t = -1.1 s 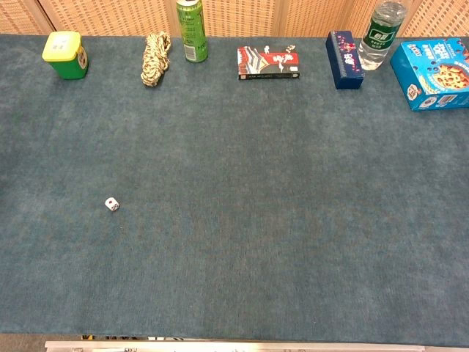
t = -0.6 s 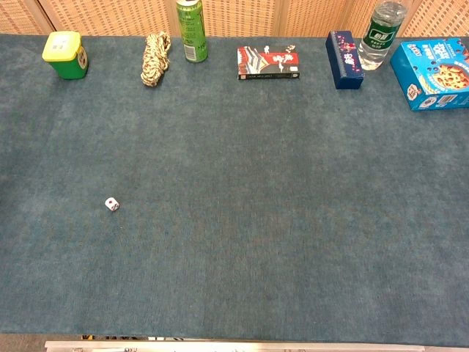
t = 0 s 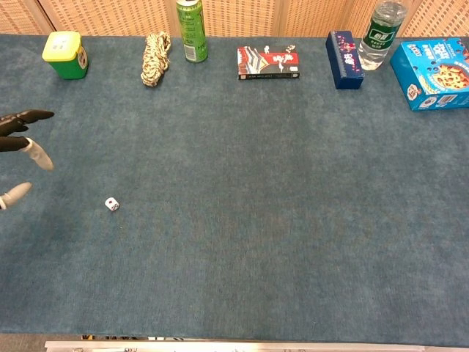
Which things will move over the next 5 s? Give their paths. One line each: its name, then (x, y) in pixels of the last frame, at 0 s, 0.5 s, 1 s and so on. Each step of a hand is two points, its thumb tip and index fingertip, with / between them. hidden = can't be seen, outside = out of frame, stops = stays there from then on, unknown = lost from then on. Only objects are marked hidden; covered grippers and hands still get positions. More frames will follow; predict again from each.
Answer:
small white die: (112, 204) (112, 204) (112, 204) (112, 204) (112, 204) (112, 204) (114, 202) (118, 198) stops
white and black robot hand: (29, 185)/(51, 168) (62, 204)/(90, 197) (78, 210)/(105, 201) (79, 217)/(105, 207) (79, 220)/(105, 210) (80, 220)/(106, 210) (84, 215)/(110, 205) (91, 209)/(117, 199) (101, 210)/(128, 199) (108, 214)/(133, 204) (103, 214)/(128, 204)

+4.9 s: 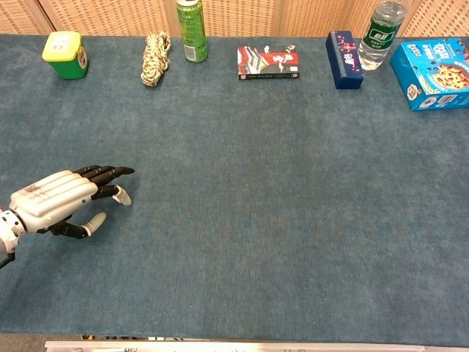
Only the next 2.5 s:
small white die: (119, 196) (117, 194) (113, 191) stops
white and black robot hand: (103, 214)/(129, 204) (100, 212)/(124, 202) (94, 208)/(119, 198) (89, 202)/(114, 192) (71, 186)/(97, 172) (0, 136)/(8, 117)

